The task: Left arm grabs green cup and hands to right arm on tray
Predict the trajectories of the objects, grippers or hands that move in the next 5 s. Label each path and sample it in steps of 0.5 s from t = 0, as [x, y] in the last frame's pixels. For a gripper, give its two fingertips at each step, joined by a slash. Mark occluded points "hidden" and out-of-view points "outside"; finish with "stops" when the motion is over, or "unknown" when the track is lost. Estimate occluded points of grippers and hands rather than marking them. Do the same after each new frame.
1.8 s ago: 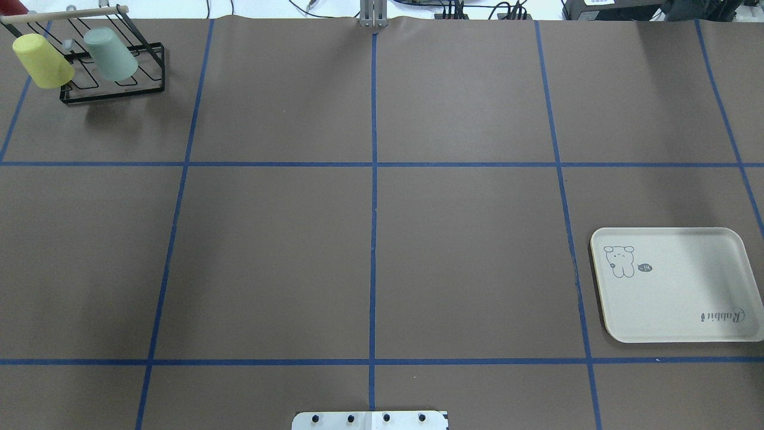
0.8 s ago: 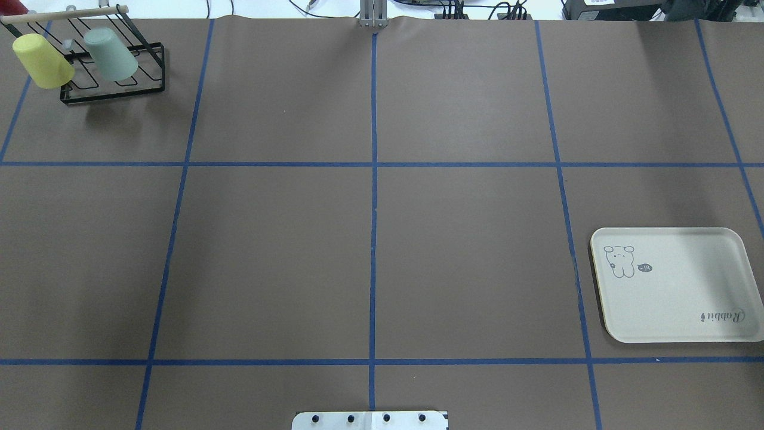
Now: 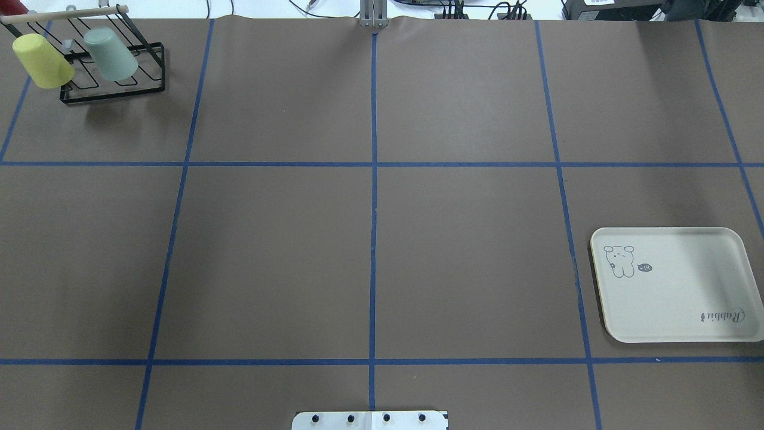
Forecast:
robot's left gripper: outside outside/[34, 104] [53, 90]/[104, 88] [77, 73]/[125, 73] [66, 55]/[112, 55] [70, 40]/[115, 40] [73, 42]/[117, 42] [78, 40]/[122, 40] [80, 43]/[124, 43] [83, 48]/[125, 48] [82, 50]/[124, 50]

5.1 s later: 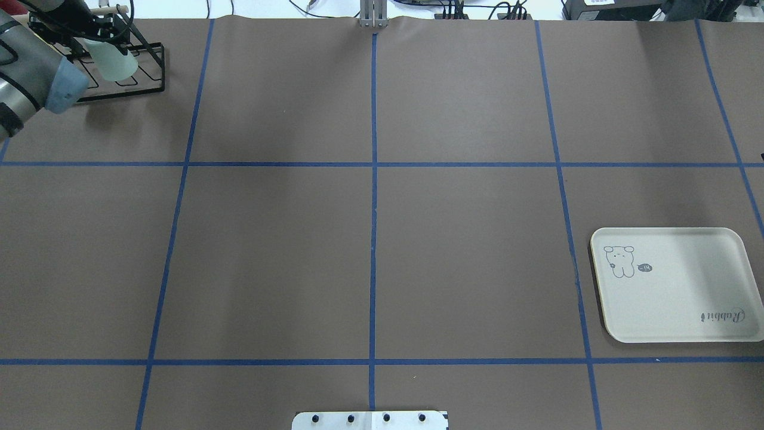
pale green cup: [111, 55] [111, 55] [112, 53] [112, 50] [105, 39] [88, 32] [72, 33] [116, 58] [191, 76] [257, 91] [310, 97]
robot's left gripper: [82, 50]/[124, 50] [83, 48]/[124, 49] [84, 46]/[123, 47] [87, 41]/[119, 42] [79, 28]/[111, 29] [57, 19]/[91, 20] [40, 20]/[77, 21] [79, 50]/[113, 41] [157, 72]/[188, 52] [227, 98]/[256, 70] [288, 110]/[319, 77]
robot's right gripper: outside outside outside outside [763, 161]/outside [758, 163]/outside [751, 161]/outside [710, 142]/[751, 129] [635, 134]/[673, 125] [600, 127]/[631, 131] [565, 123]/[586, 139]

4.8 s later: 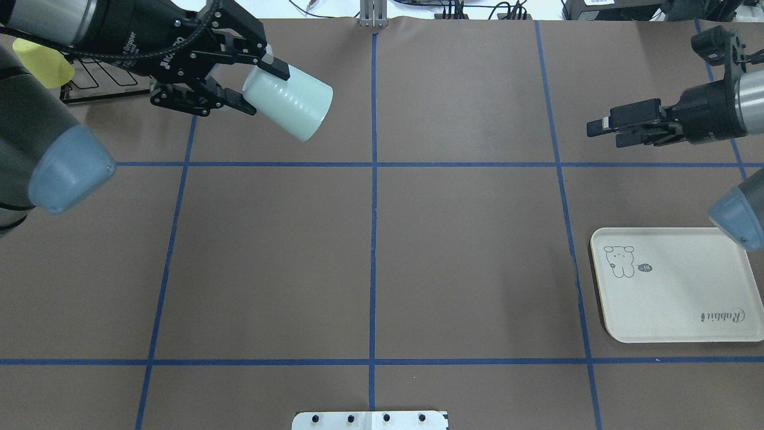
pale green cup: [288, 99] [345, 93] [384, 84] [381, 71] [380, 66] [389, 76] [400, 89] [410, 103] [414, 109] stops
robot's left gripper: [267, 107]/[296, 76] [325, 111]/[353, 72] [354, 99]/[369, 49] [351, 91]/[358, 36] [365, 110]/[373, 55] [367, 114]/[373, 54] [371, 115]/[377, 53] [383, 135]/[391, 75] [386, 139]/[394, 79] [386, 140]/[395, 80] [385, 148]/[394, 76]
robot's right gripper: [580, 127]/[606, 139] [538, 106]/[554, 133] [497, 102]/[500, 143] [471, 116]/[462, 164] [456, 114]/[444, 162] [454, 109]/[442, 158] [449, 100]/[437, 149] [446, 99]/[434, 146] [439, 110]/[431, 141] [436, 120]/[431, 140] [434, 128]/[433, 131]

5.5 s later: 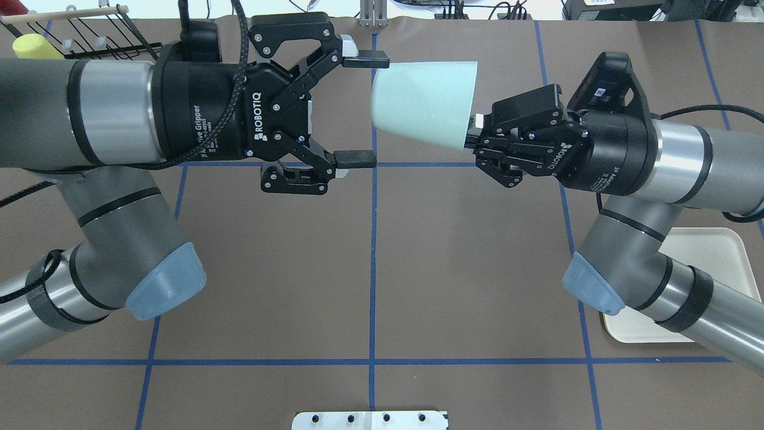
pale green cup: [424, 104] [464, 120] [555, 136] [636, 142] [693, 192] [703, 219] [709, 243] [703, 273] [703, 279] stops
robot's left gripper: [375, 153]/[385, 64] [360, 137]/[370, 51] [343, 110]/[355, 26] [332, 107]/[354, 35] [310, 118]/[343, 63] [289, 125]/[329, 82] [281, 127]/[323, 86] [280, 127]/[323, 86] [282, 126]/[324, 86] [282, 125]/[324, 85] [233, 125]/[278, 94]
robot's right gripper: [437, 128]/[436, 130] [483, 150]/[483, 152] [577, 150]/[577, 151] [666, 155]/[667, 156] [716, 203]/[717, 203] [732, 227]/[734, 227] [727, 253]/[729, 253] [719, 273]/[721, 273] [722, 276]/[724, 276] [717, 271]/[745, 272] [748, 240]/outside

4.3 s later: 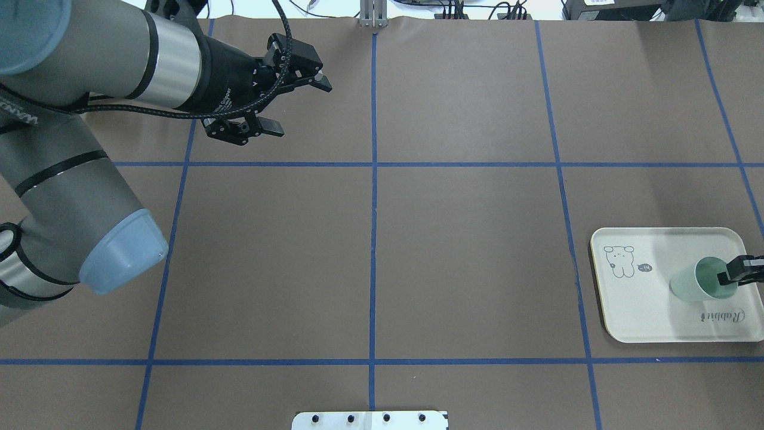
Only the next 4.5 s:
robot's left gripper: [282, 126]/[325, 86] [271, 121]/[314, 82] [161, 134]/[212, 116] outside/[44, 161] outside outside outside stops
robot's right gripper: [722, 276]/[728, 276] [727, 256]/outside outside outside outside outside outside outside stops

